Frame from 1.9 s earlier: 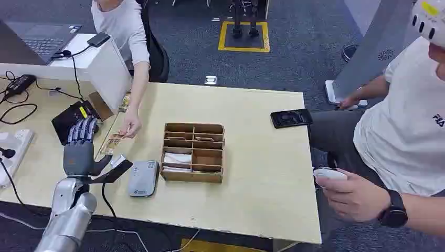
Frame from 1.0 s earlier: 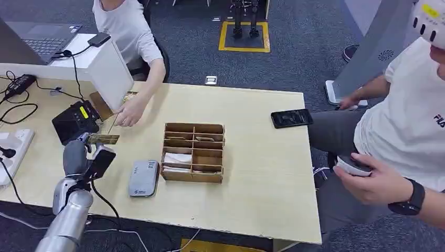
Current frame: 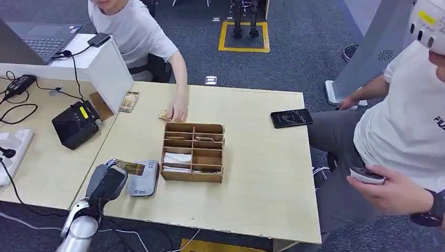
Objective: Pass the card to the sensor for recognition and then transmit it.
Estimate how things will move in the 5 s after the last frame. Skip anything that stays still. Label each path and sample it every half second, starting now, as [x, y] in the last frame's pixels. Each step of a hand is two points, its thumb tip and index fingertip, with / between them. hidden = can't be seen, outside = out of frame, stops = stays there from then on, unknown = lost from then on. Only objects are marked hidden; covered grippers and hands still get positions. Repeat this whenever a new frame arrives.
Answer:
gold printed card: [129, 167] [127, 171] [131, 173] [141, 175] [146, 176] [140, 167] [98, 119] [103, 107] [113, 108] [160, 134] hidden
pale gold printed card: [168, 116] [166, 118] [160, 113] [138, 111] [172, 159] hidden [178, 166] [178, 178] [180, 197] stops
gray card reader: [143, 178] [143, 178] [143, 178] [144, 178] [147, 179] [153, 180] stops
white VR controller: [369, 179] [363, 180] [353, 176] [344, 178] [349, 176] [366, 160] [331, 151] [310, 142] [313, 144] [350, 149] [390, 142]
robot hand: [122, 169]/[115, 162] [120, 173]/[115, 165] [123, 175]/[119, 167] [132, 177]/[130, 168] [137, 178]/[135, 170] [136, 172]/[130, 166] [96, 126]/[86, 121] [97, 110]/[86, 103] [108, 110]/[103, 103] [101, 118]/[81, 90] [107, 134]/[78, 96]
assistant's right-side hand: [168, 116]/[172, 121] [168, 117]/[171, 122] [160, 111]/[166, 116] [136, 102]/[142, 109] [165, 156]/[166, 165] [167, 168]/[170, 177] [170, 162]/[174, 169] [122, 108]/[123, 129] [122, 104]/[121, 109] [158, 128]/[158, 133] [168, 152]/[169, 158]
operator's right-side hand: [367, 166]/[347, 179] [360, 168]/[343, 180] [349, 165]/[334, 177] [343, 166]/[328, 178] [348, 164]/[331, 175] [369, 149]/[343, 155] [327, 137]/[311, 146] [310, 132]/[292, 136] [316, 132]/[296, 137] [356, 139]/[332, 141] [395, 133]/[371, 133]

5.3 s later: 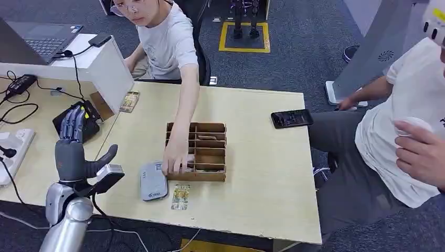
gold printed card: hidden hidden [179, 169] [179, 169] [179, 169] [179, 169] [179, 169] [179, 169] [179, 169] [179, 169] [172, 153]
white VR controller: [414, 134] [405, 132] [390, 132] [373, 132] [362, 131] [360, 131] [360, 132] [356, 133] [353, 133] [351, 136] [386, 104]
robot hand: [115, 146]/[83, 109] [138, 171]/[120, 133] [152, 187]/[148, 153] [156, 194]/[166, 164] [164, 190]/[172, 155] [172, 183]/[175, 145] [175, 183]/[178, 146] [177, 185]/[179, 147] [177, 186]/[179, 148] [179, 184]/[181, 146] [170, 161]/[170, 135]
assistant's right-side hand: [164, 166]/[165, 174] [160, 113]/[160, 113] [150, 85]/[151, 85] [139, 104]/[141, 114] [136, 103]/[136, 114] [136, 104]/[137, 114] [138, 104]/[141, 115] [134, 101]/[138, 112] [129, 97]/[133, 109] [130, 101]/[134, 111] [130, 101]/[134, 111]
assistant's left-side hand: [127, 64]/[129, 71] [127, 65]/[130, 72] [127, 65]/[129, 71] [126, 63]/[128, 70] outside outside outside outside outside [3, 13]/[0, 7] outside
operator's right-side hand: [419, 125]/[394, 123] [409, 124]/[387, 123] [394, 124]/[373, 124] [376, 125]/[355, 125] [365, 123]/[344, 125] [363, 123]/[342, 125] [362, 124]/[342, 126] [361, 124]/[338, 126] [359, 124]/[334, 127] [358, 127]/[335, 132] [393, 93]/[371, 99]

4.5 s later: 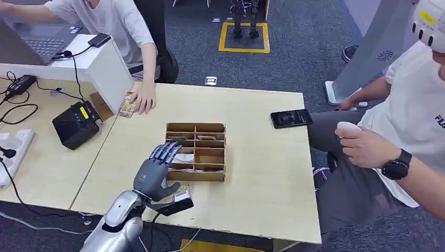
gold printed card: [179, 169] [172, 153] [165, 137] [144, 97] [113, 40] [110, 64] [116, 81] [122, 98] [125, 109] stops
white VR controller: [351, 136] [386, 104] [421, 71] [390, 79] [315, 114] [317, 117] hidden hidden hidden hidden hidden
robot hand: [179, 184]/[181, 146] [170, 161]/[170, 135] [161, 139]/[159, 125] [140, 97]/[135, 86] [109, 41]/[102, 29] [108, 69]/[105, 58] [81, 95]/[67, 74] [53, 122]/[30, 90] [36, 138]/[7, 99] outside outside
assistant's right-side hand: [130, 101]/[134, 111] [130, 101]/[134, 111] [131, 100]/[134, 111] [131, 84]/[134, 94] [132, 57]/[135, 66] [115, 62]/[114, 70] [118, 75]/[119, 81] [121, 88]/[123, 93] [123, 97]/[126, 102] stops
operator's right-side hand: [358, 127]/[335, 132] [393, 93]/[371, 99] [427, 59]/[406, 65] [396, 68]/[375, 75] [321, 105]/[300, 114] [327, 109]/[303, 118] outside outside outside outside outside

